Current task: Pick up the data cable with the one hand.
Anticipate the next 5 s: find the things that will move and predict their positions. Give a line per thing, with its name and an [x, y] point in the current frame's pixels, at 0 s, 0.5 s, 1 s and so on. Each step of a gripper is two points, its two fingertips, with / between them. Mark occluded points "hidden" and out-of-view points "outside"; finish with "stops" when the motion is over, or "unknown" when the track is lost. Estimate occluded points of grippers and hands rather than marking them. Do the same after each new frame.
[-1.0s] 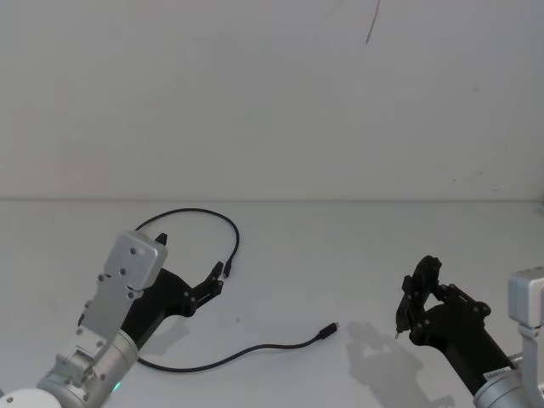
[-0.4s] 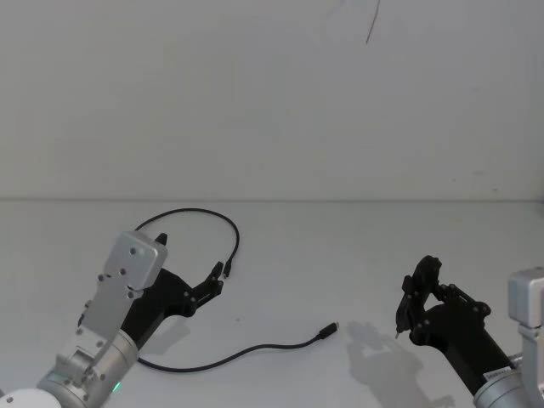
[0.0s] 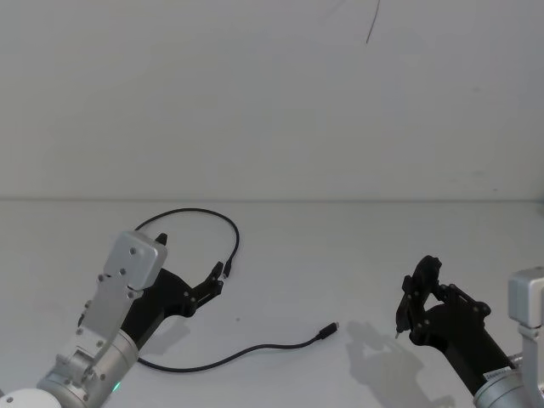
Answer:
robot's left gripper: [168, 235]/[220, 265] [172, 236]/[224, 266] [200, 248]/[247, 285] [216, 276]/[250, 320] [227, 283]/[252, 331] [248, 284]/[268, 333] [251, 297]/[268, 346] [248, 308]/[265, 355] [244, 311]/[262, 359] [243, 314]/[261, 359] [247, 325]/[257, 349]

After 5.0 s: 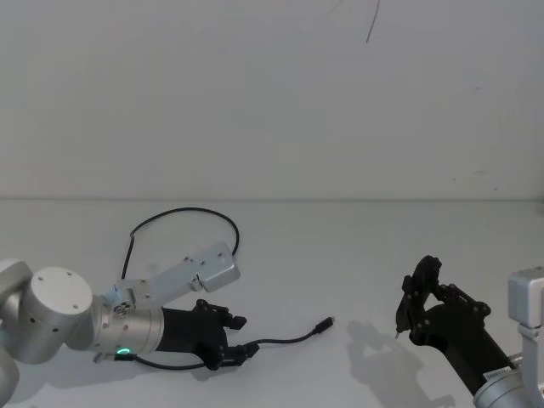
black voltage tester pen: [416, 295] [416, 295] [416, 287] [411, 275] [407, 280] [400, 294] [397, 296] [398, 295] [395, 298] stops
robot's left gripper: [247, 325]/[257, 349] [248, 333]/[250, 339] [255, 335]/[256, 339] [255, 345]/[255, 349] [246, 350]/[246, 354] [243, 351]/[244, 355] stops
robot's right gripper: [410, 282]/[425, 278] [410, 282]/[425, 278] [409, 275]/[425, 271] [405, 260]/[420, 256] [403, 267]/[417, 265] [398, 281]/[410, 281] [397, 281]/[409, 282] [399, 279]/[410, 281] [397, 282]/[408, 285] [394, 284]/[404, 287] [393, 284]/[404, 287]

